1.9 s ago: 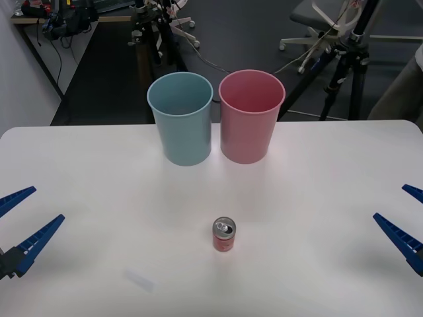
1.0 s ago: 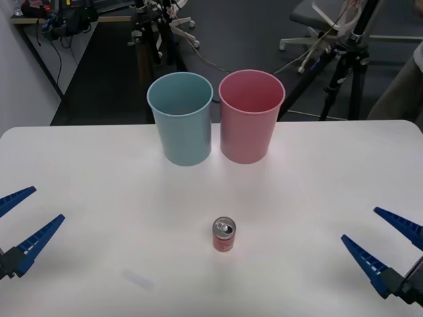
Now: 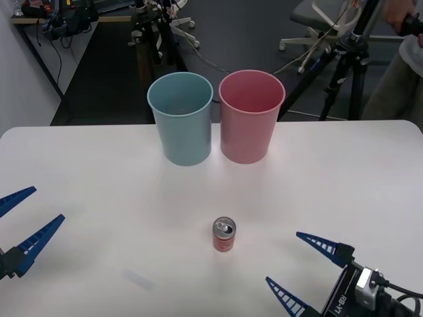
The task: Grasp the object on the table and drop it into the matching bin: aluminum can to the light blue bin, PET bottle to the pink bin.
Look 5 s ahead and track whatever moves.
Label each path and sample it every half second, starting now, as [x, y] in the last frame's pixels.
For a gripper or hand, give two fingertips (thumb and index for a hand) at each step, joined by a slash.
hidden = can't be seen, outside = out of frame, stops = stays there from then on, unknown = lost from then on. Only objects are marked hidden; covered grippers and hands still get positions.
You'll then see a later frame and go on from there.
red aluminum can: [224, 234] [224, 234] [224, 234] [224, 234] [224, 234] [224, 234] [224, 234] [224, 234] [223, 234] [226, 217] [224, 182]
human hand on the left: [409, 15]/[399, 30] [402, 18]/[391, 35] [396, 21]/[384, 38] [393, 19]/[381, 35] [390, 16]/[377, 32] [386, 13]/[373, 29] [385, 12]/[371, 28] [385, 11]/[371, 28] [386, 11]/[371, 27] [391, 3]/[378, 17] outside
human hand on the right: outside outside [417, 33]/[406, 41] [415, 30]/[401, 37] [412, 26]/[396, 34] [410, 23]/[392, 31] [409, 22]/[391, 30] [409, 22]/[391, 30] [410, 21]/[392, 29] [415, 15]/[397, 21] outside
robot's right gripper: [270, 278]/[297, 237] [248, 279]/[274, 239] [239, 274]/[263, 237] [229, 258]/[254, 225] [216, 250]/[243, 218] [207, 245]/[234, 214] [203, 243]/[230, 213] [207, 237]/[223, 220] [214, 229]/[216, 227] [215, 211]/[217, 209] [218, 173]/[220, 171]

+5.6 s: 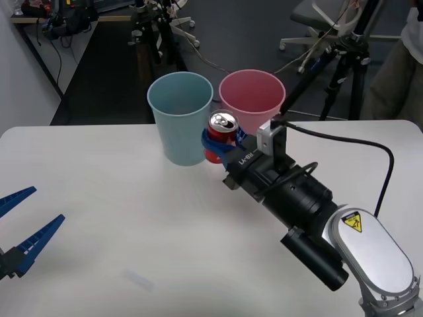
red aluminum can: [220, 137] [202, 96] [190, 62] [184, 54] [182, 57] [185, 105] [174, 110] [177, 107] stops
robot's right gripper: [208, 123]/[210, 122] [193, 88]/[195, 87] [182, 53]/[185, 52] [178, 44]/[181, 44] [177, 49]/[180, 48] [159, 54]/[195, 44] [156, 54]/[196, 44] [159, 55]/[199, 44] [179, 81]/[217, 64] [217, 128]/[250, 104] [276, 177]/[303, 145]

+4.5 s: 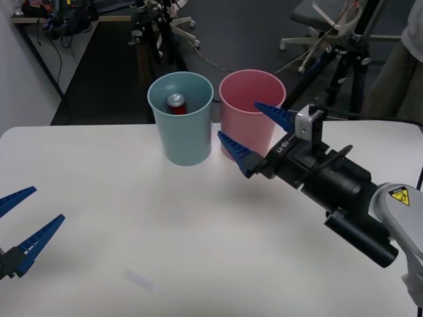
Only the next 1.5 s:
robot's right gripper: [220, 131]/[253, 106] [280, 179]/[307, 147] [343, 205]/[370, 172] [374, 210]/[403, 178]

